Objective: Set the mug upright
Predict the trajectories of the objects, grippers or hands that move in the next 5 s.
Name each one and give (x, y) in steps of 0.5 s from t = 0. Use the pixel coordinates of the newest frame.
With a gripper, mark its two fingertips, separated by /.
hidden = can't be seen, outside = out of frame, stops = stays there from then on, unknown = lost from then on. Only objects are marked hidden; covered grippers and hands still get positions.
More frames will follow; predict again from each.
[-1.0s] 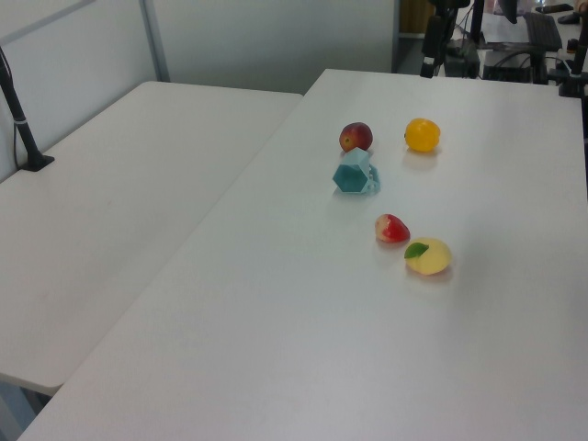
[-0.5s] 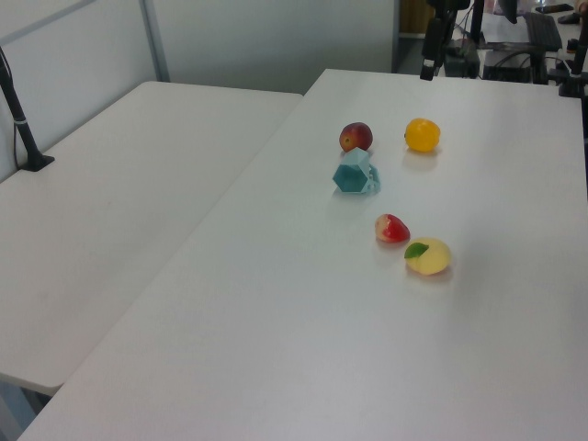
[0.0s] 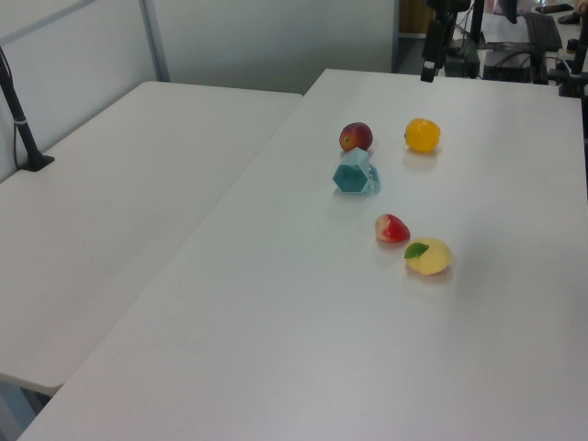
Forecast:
light blue faceted mug: (355, 172) (355, 172) (355, 172) (355, 172) (355, 172) (355, 172) (357, 171) (358, 168) (357, 165) (357, 159) (358, 136)
gripper: (437, 69)/(427, 81) (430, 65)/(422, 82) (389, 86)/(378, 115) (371, 113)/(357, 148) (367, 140)/(353, 176) (369, 147)/(354, 181) (374, 139)/(359, 172) (367, 149)/(362, 160) (363, 148)/(361, 152) (362, 150)/(360, 153) (368, 125)/(365, 127)

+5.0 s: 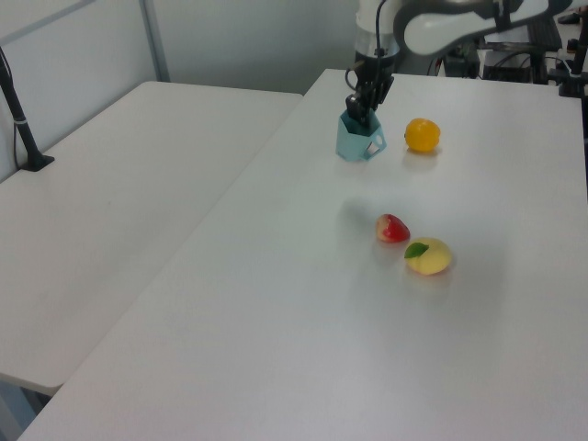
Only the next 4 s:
light blue faceted mug: (358, 136) (394, 140) (418, 162) (433, 176) (440, 178) stops
gripper: (368, 125)/(365, 127) (399, 129)/(397, 130) (420, 152)/(419, 154) (436, 168)/(435, 170) (441, 167)/(440, 169) (441, 159)/(440, 172) (434, 130)/(433, 147) (437, 83)/(422, 101) (463, 59)/(448, 73)

